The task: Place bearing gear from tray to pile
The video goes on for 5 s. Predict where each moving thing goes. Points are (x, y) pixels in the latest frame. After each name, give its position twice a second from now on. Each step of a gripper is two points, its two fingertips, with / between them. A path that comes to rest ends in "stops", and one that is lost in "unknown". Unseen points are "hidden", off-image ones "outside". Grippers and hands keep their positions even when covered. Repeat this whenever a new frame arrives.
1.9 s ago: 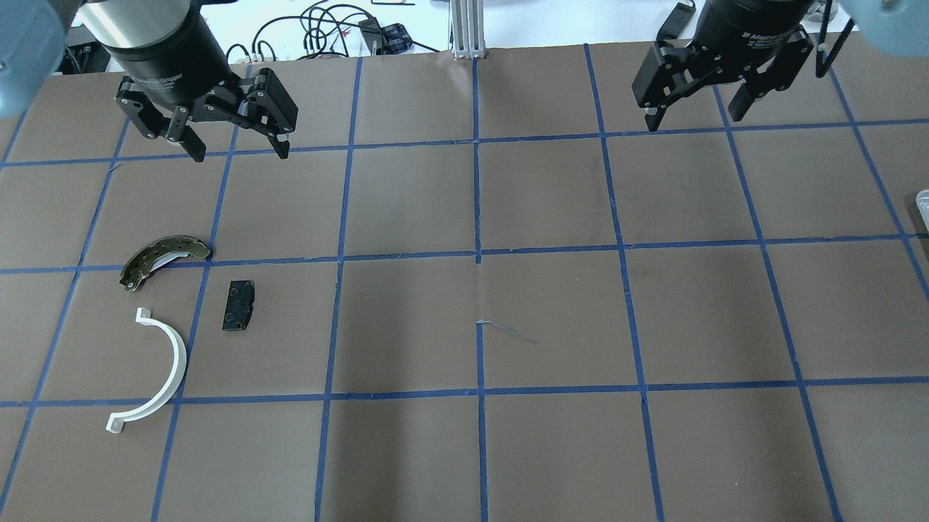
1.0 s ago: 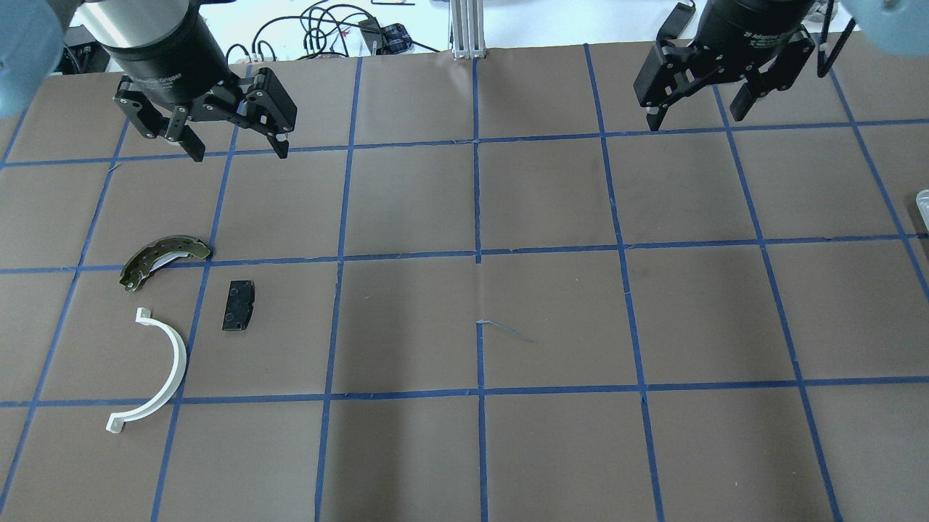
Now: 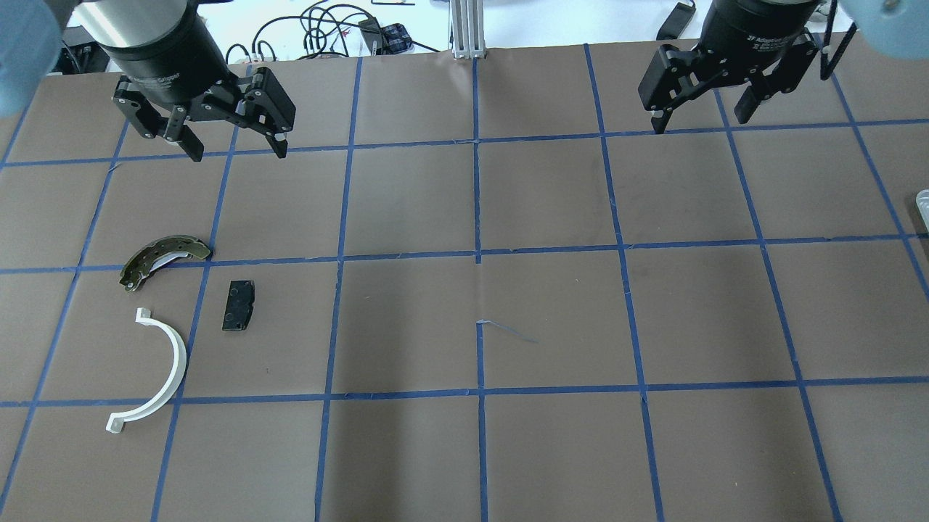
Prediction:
robot's right gripper: (659, 128)/(736, 119) (721, 119)/(801, 111) (861, 122)/outside outside outside outside outside outside outside outside outside

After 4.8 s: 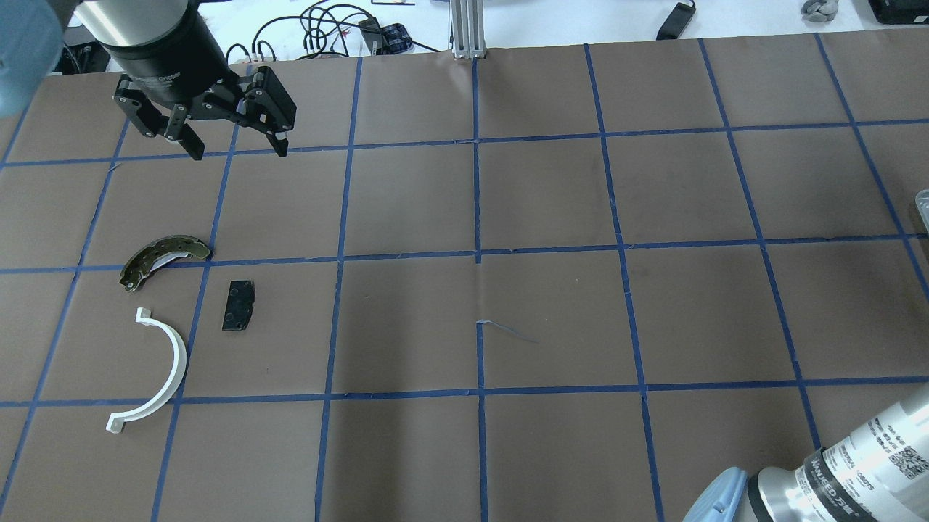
small black bearing gear: hidden hidden hidden (803, 139) (705, 136) (585, 169) (513, 209) (475, 234) stops
robot's left gripper: (205, 155)/(282, 151) (205, 155)/(282, 151) (205, 155)/(282, 151) (205, 154)/(281, 150) (205, 154)/(281, 150) (205, 154)/(281, 150) (204, 154)/(280, 150) (203, 155)/(279, 151) (204, 155)/(280, 151) (245, 161)/(314, 152) (359, 173)/(417, 164)
robot's right gripper: outside outside outside (843, 146)/(858, 145) (699, 137)/(714, 137) (572, 167)/(586, 169) (509, 209)/(522, 212) (467, 236)/(482, 239) (463, 219)/(502, 227) (555, 170)/(607, 176) (724, 162)/(779, 164)

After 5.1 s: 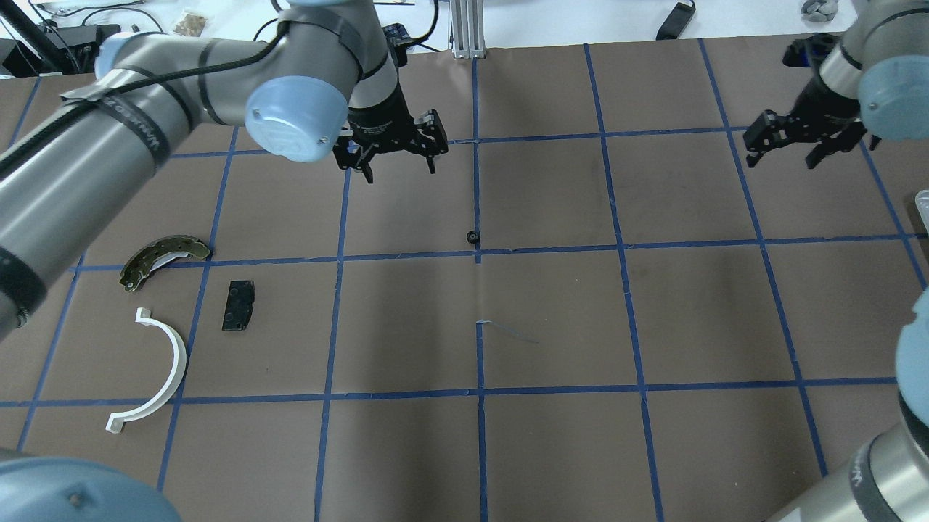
small black bearing gear: (473, 236) (473, 236) (473, 236) (473, 236) (460, 221) (442, 205) (337, 203) (245, 221) (215, 255) (213, 276) (213, 283)
robot's left gripper: (373, 178)/(429, 168) (430, 210)/(481, 204) (446, 232)/(494, 228) (453, 236)/(493, 232) (468, 234)/(480, 232) (434, 203)/(446, 202) (331, 192)/(343, 192) (236, 218)/(247, 220) (209, 258)/(219, 260) (202, 274)/(215, 276) (180, 249)/(223, 256)
robot's right gripper: (750, 163)/(805, 165) (898, 197)/outside outside outside outside outside outside outside outside (897, 191)/(911, 189) (766, 179)/(780, 179)

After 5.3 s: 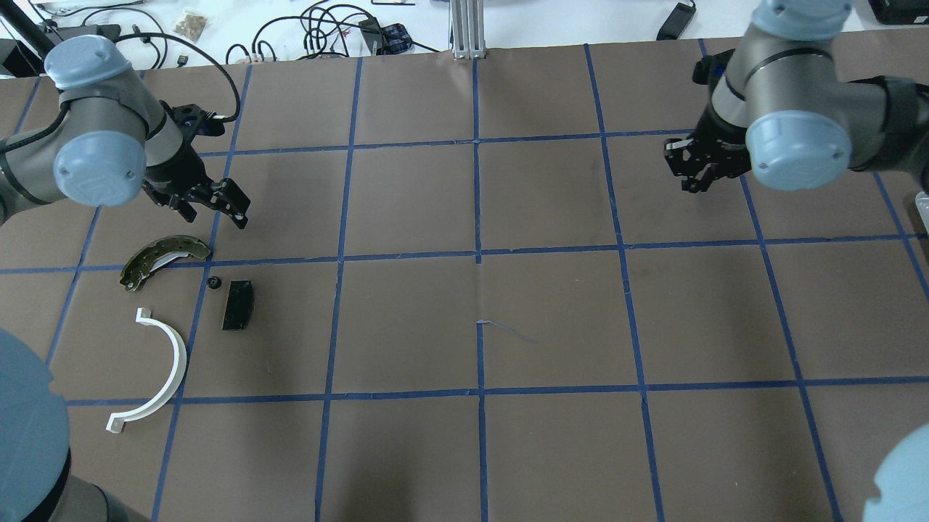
small black bearing gear: (692, 187) (567, 221) (502, 243) (475, 261) (469, 267) stops
robot's left gripper: (196, 218)/(243, 224) (241, 177)/(295, 179) (238, 156)/(302, 157) (228, 165)/(298, 168) (224, 185)/(295, 189) (233, 181)/(303, 184) (323, 190)/(384, 189) (408, 224)/(462, 223) (438, 247)/(488, 245) (445, 256)/(491, 254) (447, 265)/(487, 263)
robot's right gripper: (685, 186)/(700, 187) (561, 218)/(575, 221) (495, 240)/(508, 244) (468, 257)/(482, 262) (478, 234)/(516, 241) (573, 188)/(629, 188) (615, 145)/(684, 142) (621, 131)/(698, 120) (621, 137)/(696, 124) (626, 141)/(701, 128) (638, 143)/(715, 133)

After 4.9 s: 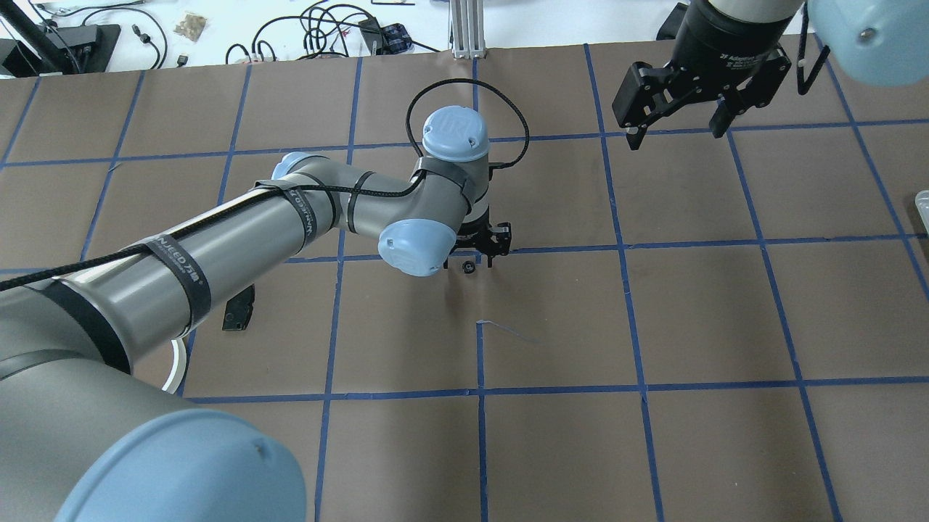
small black bearing gear: (469, 267) (469, 267) (466, 263) (439, 255) (359, 260) (274, 281) (224, 296) (209, 304) stops
robot's left gripper: (448, 263)/(488, 261) (449, 269)/(485, 267) (460, 268)/(476, 267) (442, 251)/(455, 249) (360, 258)/(373, 258) (266, 285)/(279, 286) (200, 302)/(212, 303) (195, 309)/(207, 309) (188, 308)/(215, 310) (168, 264)/(218, 268) (186, 180)/(252, 181)
robot's right gripper: (634, 144)/(711, 133) (654, 142)/(731, 135) (654, 152)/(731, 145) stops

